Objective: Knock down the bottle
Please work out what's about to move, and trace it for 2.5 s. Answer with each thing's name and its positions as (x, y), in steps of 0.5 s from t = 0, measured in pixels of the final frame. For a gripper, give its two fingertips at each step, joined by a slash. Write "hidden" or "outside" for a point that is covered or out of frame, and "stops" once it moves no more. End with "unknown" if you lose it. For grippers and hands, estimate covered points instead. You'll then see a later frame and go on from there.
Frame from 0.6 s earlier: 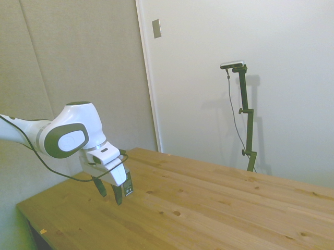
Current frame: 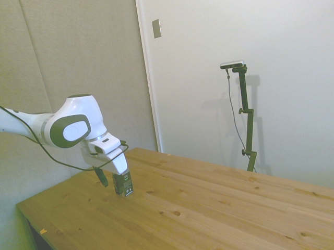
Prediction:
clear plastic bottle with green label: (122, 177) (122, 177) (122, 177) (122, 177) (126, 174) (130, 171)
robot gripper: (106, 186)/(120, 193) (108, 180)/(118, 184) (110, 173)/(116, 176) (112, 166)/(113, 167) (122, 159)/(124, 159) (131, 156)/(133, 156)

